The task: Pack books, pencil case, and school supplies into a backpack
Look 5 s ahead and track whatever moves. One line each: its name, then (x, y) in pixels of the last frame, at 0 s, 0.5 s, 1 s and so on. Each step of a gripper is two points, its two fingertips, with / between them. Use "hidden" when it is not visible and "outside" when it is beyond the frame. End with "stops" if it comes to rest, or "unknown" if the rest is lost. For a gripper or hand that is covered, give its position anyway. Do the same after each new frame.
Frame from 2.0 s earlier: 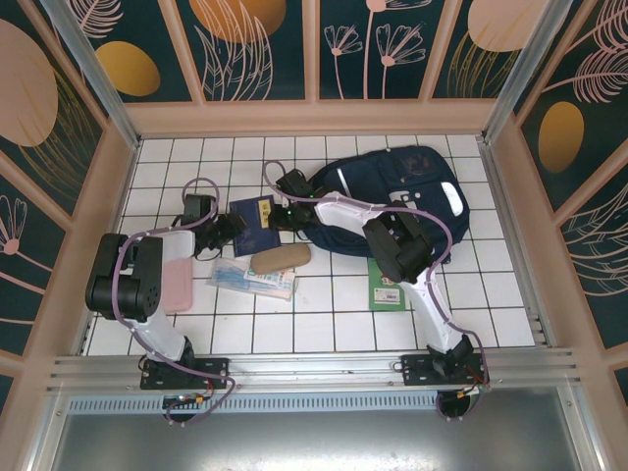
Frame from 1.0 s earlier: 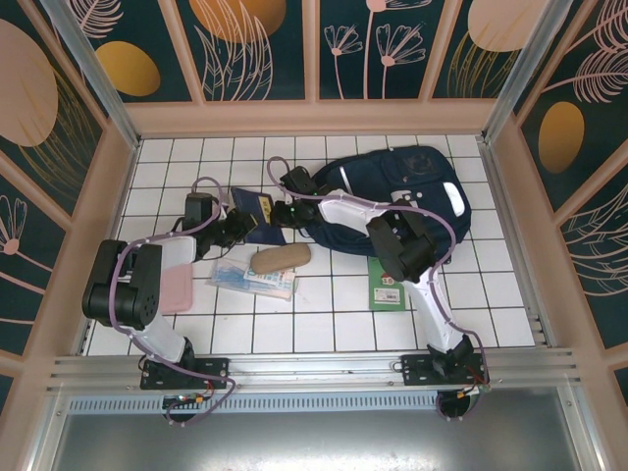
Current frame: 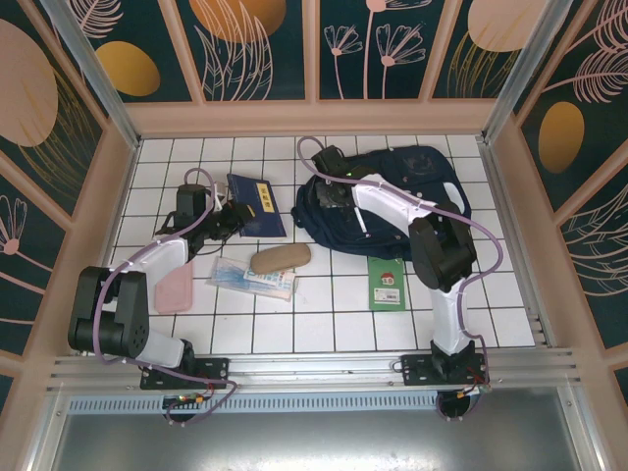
dark blue book with yellow label: (256, 207) (257, 203) (286, 192) (343, 182) hidden (391, 189) (388, 191) (386, 192) (386, 192) hidden hidden
left gripper: (252, 210)/(246, 220) (253, 207)/(247, 216) (281, 195)/(275, 204) (336, 185)/(331, 194) (374, 182)/(370, 189) (384, 181)/(378, 195) (379, 176)/(373, 194) (372, 175)/(367, 191) (368, 188)/(364, 198) (362, 189)/(358, 200) (357, 191)/(353, 202)
right gripper: (318, 192)/(323, 207) (318, 200)/(323, 211) (334, 176)/(338, 186) (365, 153)/(368, 162) (383, 143)/(384, 151) (387, 143)/(389, 151) (386, 145)/(388, 152) (385, 146)/(387, 154) (384, 146)/(386, 154) (382, 148)/(383, 156) (379, 149)/(381, 157)

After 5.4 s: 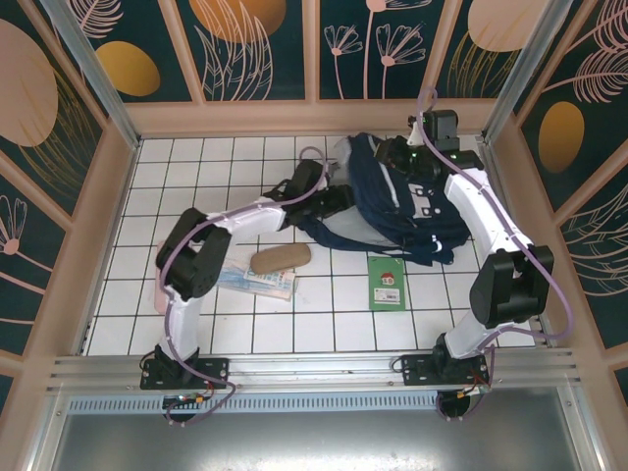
green notebook: (387, 284) (387, 284) (387, 284) (373, 282) (356, 279) (347, 278) (348, 278) (345, 278) (339, 276) (338, 272) (347, 257)
left gripper: (352, 192)/(348, 203) (344, 209)/(340, 219) (336, 225)/(331, 234) (329, 236)/(324, 246) (323, 246)/(318, 257) (322, 263)/(318, 275) (328, 281)/(323, 293) (328, 282)/(323, 293) (326, 281)/(321, 293) (326, 281)/(322, 292) (325, 259)/(320, 272)
right gripper: (377, 150)/(379, 158) (377, 202)/(381, 213) (377, 255)/(382, 268) (364, 264)/(369, 277) (348, 263)/(353, 276) (346, 261)/(350, 273) (359, 262)/(363, 274) (361, 268)/(365, 279) (360, 263)/(365, 278) (354, 260)/(361, 276) (359, 250)/(365, 262)

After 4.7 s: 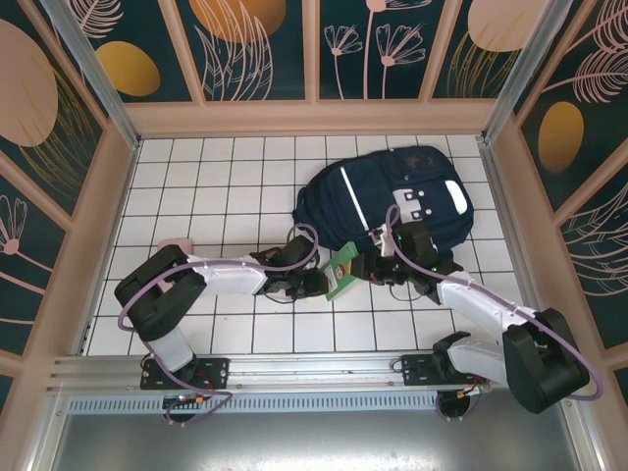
green notebook: (339, 271) (352, 247) (345, 195) (343, 186) (341, 178) (342, 174) (298, 167) (264, 173) (258, 182) (266, 187) (310, 185)
left gripper: (328, 281)/(323, 292) (324, 244)/(318, 259) (318, 195)/(310, 216) (323, 188)/(316, 212) (329, 181)/(322, 209) (325, 178)/(317, 198) (282, 171)/(275, 184) (250, 176)/(245, 186) (245, 185)/(239, 194) (253, 188)/(247, 196) (296, 184)/(290, 193)
right gripper: (350, 262)/(357, 277) (365, 242)/(370, 252) (360, 193)/(365, 204) (359, 186)/(366, 199) (357, 179)/(366, 193) (360, 175)/(369, 192) (340, 176)/(348, 194) (323, 184)/(329, 202) (318, 195)/(323, 209) (329, 182)/(333, 192) (367, 155)/(369, 164)

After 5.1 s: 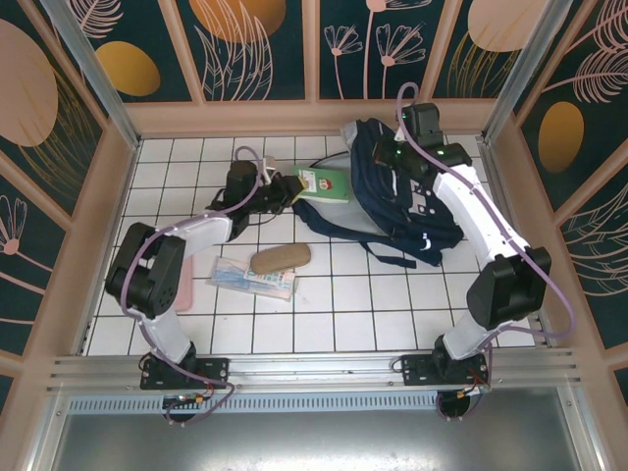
navy backpack: (382, 196) (382, 196) (384, 196) (382, 198) (380, 204) (377, 208) stops
green notebook: (320, 184) (365, 182) hidden hidden hidden hidden hidden hidden hidden hidden hidden
pink pencil case: (174, 276) (174, 276) (174, 276) (174, 276) (174, 276) (174, 276) (174, 276) (174, 276) (211, 268) stops
clear plastic stationery pouch: (253, 279) (253, 279) (253, 279) (253, 279) (253, 279) (253, 279) (253, 279) (253, 279) (273, 279) stops
left gripper: (306, 183)/(300, 192) (352, 180)/(347, 189) (379, 184)/(373, 197) (361, 182)/(356, 202) (315, 200)/(307, 220) (272, 214)/(260, 235) (222, 230)/(207, 250) (190, 245)/(168, 268) (209, 234)/(190, 271) (213, 236)/(191, 272) (215, 248)/(193, 282)
right gripper: (375, 150)/(377, 159) (378, 150)/(380, 159) (382, 148)/(384, 157) (380, 154)/(384, 164) (366, 166)/(371, 179) (351, 178)/(357, 193) (347, 181)/(353, 196) (330, 181)/(336, 197) (290, 187)/(295, 204) (247, 225)/(253, 240) (227, 235)/(234, 250)

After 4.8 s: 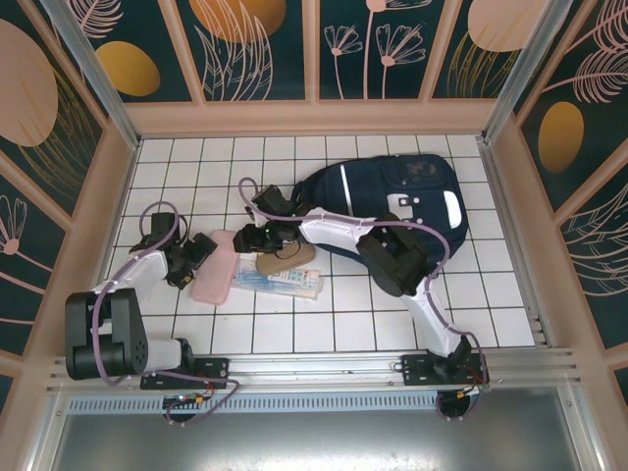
pink pencil case: (217, 267) (211, 266) (208, 265) (212, 261) (215, 255) (219, 248) (220, 245) (215, 245) (212, 247) (213, 247) (212, 236)
left gripper: (215, 244)/(193, 278) (214, 253)/(192, 288) (214, 257)/(194, 291) (215, 253)/(197, 289) (217, 250)/(200, 286) (220, 247)/(204, 281) (223, 244)/(205, 279) (221, 245)/(205, 277) (219, 249)/(206, 273) (216, 252)/(206, 268) (215, 243)/(205, 259)
right gripper: (234, 238)/(241, 253) (215, 230)/(223, 245) (226, 242)/(234, 257) (224, 249)/(232, 263) (225, 250)/(233, 263) (229, 247)/(236, 261) (230, 246)/(237, 260) (225, 245)/(232, 259) (237, 228)/(243, 241) (269, 202)/(274, 214) (308, 191)/(312, 203)

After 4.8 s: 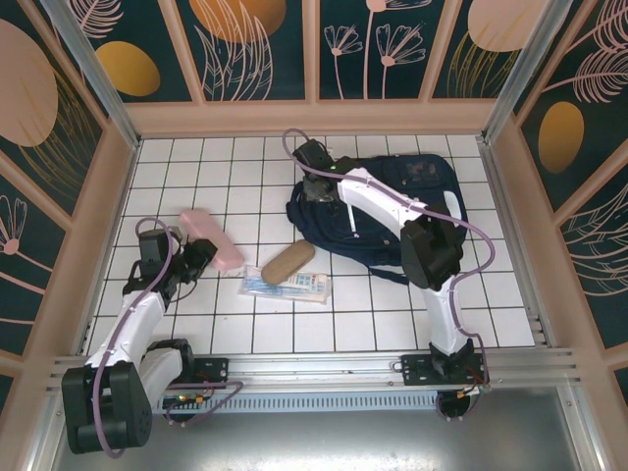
pink pencil case: (212, 240) (213, 230) (216, 219) (254, 195) (320, 179) (283, 182) (246, 186) (244, 192) (256, 192) (301, 189) (335, 187)
left gripper: (215, 247)/(205, 263) (215, 237)/(205, 253) (217, 228)/(207, 243) (252, 203)/(244, 218) (317, 185)/(309, 200) (285, 192)/(277, 206) (253, 198)/(245, 213) (251, 205)/(243, 219) (260, 204)/(252, 218) (299, 197)/(291, 211) (331, 192)/(324, 206)
right gripper: (305, 188)/(309, 201) (312, 194)/(316, 205) (311, 196)/(315, 206) (355, 151)/(358, 161) (377, 135)/(379, 144) (345, 169)/(348, 180) (313, 202)/(318, 216) (312, 209)/(317, 221) (315, 207)/(320, 217) (353, 168)/(356, 178) (364, 166)/(367, 176)

